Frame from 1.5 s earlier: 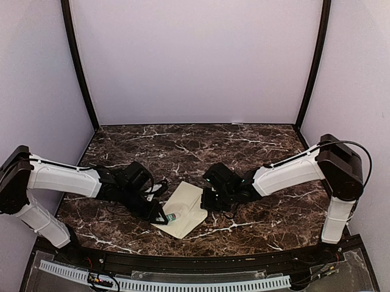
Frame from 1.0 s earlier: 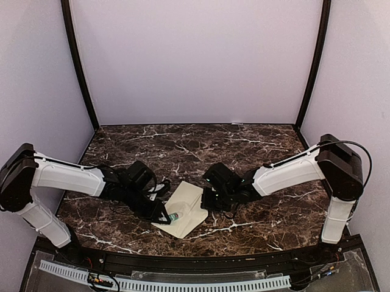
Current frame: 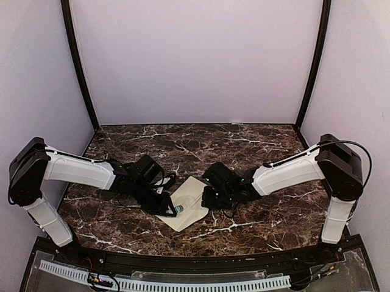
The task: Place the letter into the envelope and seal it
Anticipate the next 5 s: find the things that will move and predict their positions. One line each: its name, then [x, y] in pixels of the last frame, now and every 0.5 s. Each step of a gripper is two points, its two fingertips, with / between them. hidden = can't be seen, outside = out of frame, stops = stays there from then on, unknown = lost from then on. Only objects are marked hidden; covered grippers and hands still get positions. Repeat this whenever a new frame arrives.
cream envelope: [183, 204] [180, 207] [177, 210] [177, 211] [177, 211] [177, 211] [177, 211] [177, 211] [178, 217] [178, 225] [177, 228]
green and white glue stick: [175, 210] [178, 205] [180, 199] [176, 204] [174, 208] [172, 214] [168, 220] [164, 222] [167, 208] [170, 190] [171, 170]
robot's left gripper: [170, 214]/[175, 214] [171, 212]/[176, 212] [175, 203]/[180, 203] [172, 207]/[177, 207] [170, 212]/[175, 212] [165, 218]/[169, 219] [163, 226]/[167, 227] [158, 228]/[162, 229] [152, 230]/[156, 230] [164, 197]/[167, 197] [166, 179]/[167, 178]
robot's right gripper: [205, 203]/[205, 203] [205, 203]/[205, 203] [200, 206]/[200, 206] [200, 206]/[200, 206] [200, 207]/[200, 207] [200, 207]/[200, 207] [200, 207]/[200, 207] [199, 207]/[200, 207] [199, 207]/[199, 208] [195, 212]/[195, 212] [188, 199]/[202, 199]

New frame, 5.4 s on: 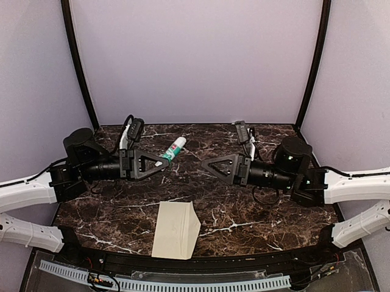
green and white glue stick: [171, 152] [183, 147] [184, 147] [179, 151] [172, 162] [173, 170] [173, 172] [172, 173] [171, 173] [167, 176] [157, 183]
robot's left gripper: [169, 164]/[168, 163] [180, 160]/[179, 159] [182, 160]/[180, 159] [183, 161]/[181, 160] [190, 172]/[189, 171] [187, 175]/[186, 175] [187, 179]/[185, 179] [191, 185]/[190, 185] [189, 183]/[188, 183] [188, 183]/[187, 184] [174, 185]/[175, 185]
robot's right gripper: [202, 165]/[206, 165] [194, 151]/[194, 150] [186, 143]/[187, 143] [181, 139]/[182, 140] [166, 158]/[168, 158] [170, 165]/[172, 165] [170, 164]/[172, 165] [167, 166]/[169, 167] [167, 166]/[169, 167] [167, 165]/[169, 166] [188, 164]/[198, 166]

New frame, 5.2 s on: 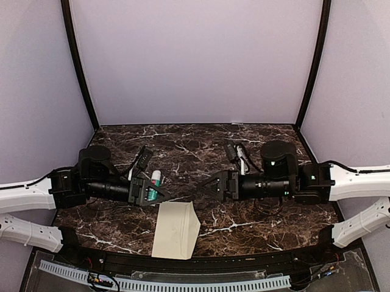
cream envelope: [175, 230] [175, 230] [175, 230] [183, 228] [185, 227] [185, 227] [184, 227] [175, 229] stops
green and white glue stick: [154, 186] [148, 204] [146, 211] [149, 214] [155, 215] [158, 217] [159, 219] [159, 222] [158, 223] [159, 221] [160, 214]
robot's left gripper: [167, 197]/[169, 196] [157, 216]/[160, 215] [155, 221]/[158, 220] [158, 223]/[161, 222] [165, 223]/[168, 223] [166, 224]/[169, 223] [166, 227]/[170, 226] [166, 230]/[170, 230] [166, 231]/[169, 230] [165, 231]/[169, 230] [169, 221]/[172, 220]
robot's right gripper: [197, 188]/[211, 189] [202, 226]/[213, 227] [194, 225]/[201, 226] [202, 217]/[202, 217] [200, 215]/[208, 215] [212, 204]/[217, 205] [207, 215]/[210, 215] [191, 224]/[193, 223] [185, 226]/[187, 225] [182, 229]/[184, 229] [183, 230]/[184, 230]

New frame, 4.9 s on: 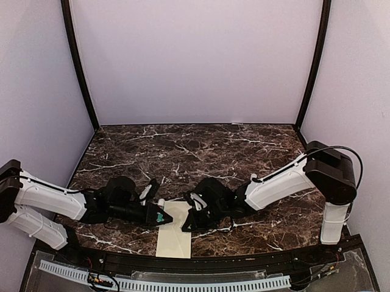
green and white glue stick: [160, 213] [164, 218] [168, 220] stops
robot's left gripper: [168, 221]/[172, 220] [172, 225]/[176, 224] [175, 228]/[178, 228] stops
robot's right gripper: [183, 230]/[184, 230] [183, 230]/[184, 230] [183, 230]/[184, 230] [181, 230]/[184, 230] [180, 231]/[180, 231] [180, 235]/[180, 235] [181, 240]/[181, 240] [184, 232]/[184, 232] [182, 221]/[182, 221] [181, 220]/[182, 220] [178, 231]/[178, 231]

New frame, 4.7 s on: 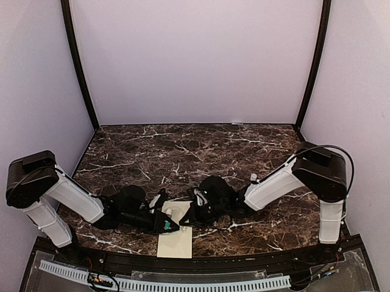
robot's right gripper: [180, 224]/[181, 224] [178, 233]/[178, 233] [180, 238]/[180, 238] [182, 230]/[183, 230] [182, 219]/[182, 220] [179, 226]/[179, 226] [179, 232]/[179, 232] [181, 235]/[181, 235] [182, 224]/[182, 224] [183, 220]/[183, 220] [178, 231]/[179, 231]

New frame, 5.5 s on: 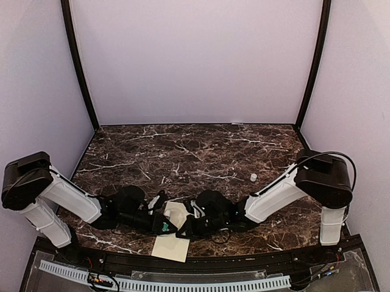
green and white glue stick: [166, 223] [164, 217] [155, 191] [144, 181] [158, 181] [171, 182] [176, 181] [184, 178] stops
robot's left gripper: [173, 230]/[176, 229] [172, 229]/[175, 229] [163, 196]/[166, 196] [156, 189]/[159, 189] [188, 190]/[188, 192] [194, 195]/[194, 197] [194, 192]/[195, 194] [186, 184]/[188, 189] [190, 194]/[193, 196] [191, 195]/[193, 196] [192, 201]/[191, 203]
robot's right gripper: [177, 237]/[178, 237] [178, 241]/[178, 241] [179, 231]/[183, 231] [194, 199]/[203, 199] [180, 171]/[186, 170] [173, 168]/[177, 167] [171, 170]/[172, 170] [181, 165]/[184, 165] [184, 164]/[187, 165] [185, 165]/[187, 165] [188, 172]/[186, 171]

